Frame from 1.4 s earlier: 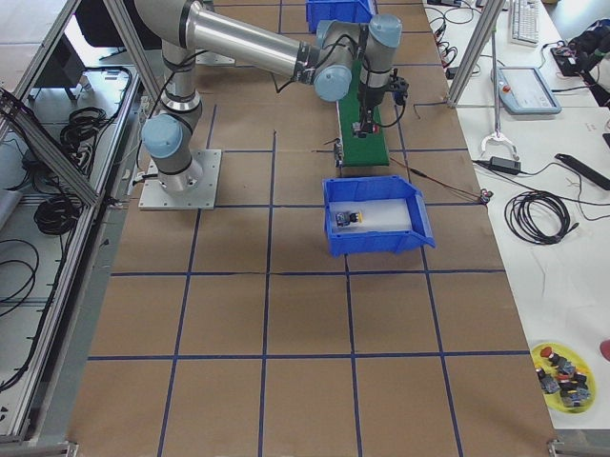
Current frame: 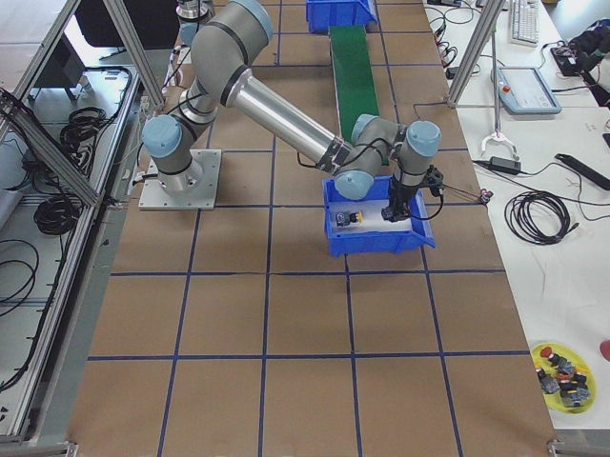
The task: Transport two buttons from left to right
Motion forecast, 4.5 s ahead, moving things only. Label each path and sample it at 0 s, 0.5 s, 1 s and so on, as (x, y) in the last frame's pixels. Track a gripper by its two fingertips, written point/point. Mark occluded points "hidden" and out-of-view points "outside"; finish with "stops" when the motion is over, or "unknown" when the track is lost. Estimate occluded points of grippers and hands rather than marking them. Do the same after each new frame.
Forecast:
robot's right gripper: (391, 211)/(394, 221) (389, 213)/(391, 224) (388, 206)/(394, 227) (392, 185)/(399, 208) (386, 126)/(391, 148) (349, 62)/(350, 80) (330, 55)/(331, 72) stops

